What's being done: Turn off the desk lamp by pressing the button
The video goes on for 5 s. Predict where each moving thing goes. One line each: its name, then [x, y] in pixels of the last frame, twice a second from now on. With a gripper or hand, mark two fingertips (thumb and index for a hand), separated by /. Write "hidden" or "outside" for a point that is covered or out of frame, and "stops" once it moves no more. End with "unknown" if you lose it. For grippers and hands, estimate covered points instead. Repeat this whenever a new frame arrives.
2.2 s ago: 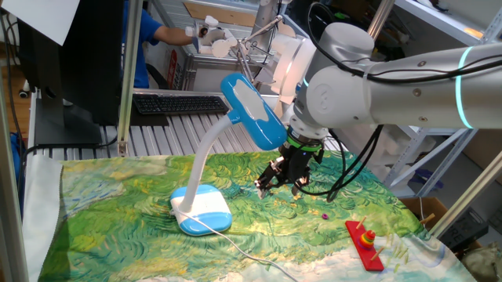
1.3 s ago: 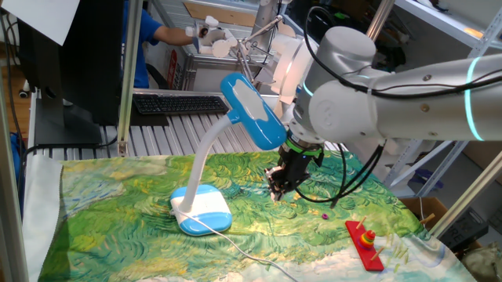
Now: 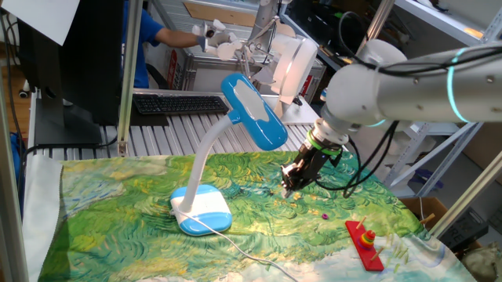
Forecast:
operator's gloved hand: [208, 34]/[213, 38] [206, 36]/[209, 41] [201, 36]/[205, 42] [198, 35]/[202, 40] [195, 34]/[199, 39] [192, 34]/[197, 38] [192, 33]/[197, 38] [194, 30]/[199, 34] [195, 27]/[201, 31] [204, 18]/[209, 21] [209, 14]/[215, 18]
gripper: [284, 196]/[284, 196] [276, 201]/[276, 201] [266, 202]/[266, 202] [258, 197]/[258, 197] [251, 196]/[251, 196] [246, 191]/[246, 191] stops

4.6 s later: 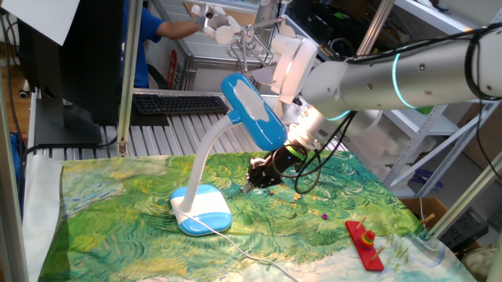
operator's gloved hand: [206, 16]/[211, 20] [210, 14]/[216, 18] [215, 12]/[220, 16] [219, 9]/[225, 13] [221, 7]/[227, 11] [221, 6]/[227, 10] [218, 6]/[224, 10] [216, 6]/[221, 10] [214, 8]/[220, 12] stops
gripper: [245, 192]/[245, 192] [245, 192]/[245, 192] [245, 192]/[245, 192] [245, 193]/[245, 193] [245, 192]/[245, 192] [240, 191]/[240, 191] [232, 190]/[232, 190] [228, 192]/[228, 192] [226, 197]/[226, 197] [224, 198]/[224, 198] [222, 199]/[222, 199]

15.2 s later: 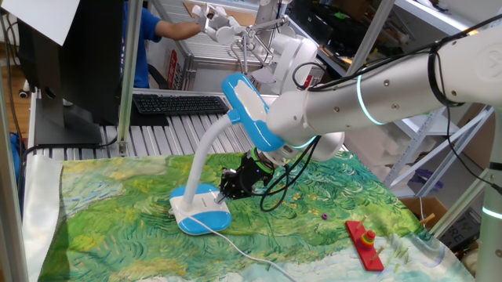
operator's gloved hand: [207, 16]/[213, 20] [206, 17]/[212, 21] [206, 18]/[211, 22] [205, 19]/[210, 23] [205, 20]/[210, 24] [206, 18]/[211, 22] [206, 18]/[212, 22] [208, 16]/[213, 20] [210, 10]/[215, 14] [214, 5]/[220, 9] [217, 4]/[223, 8]

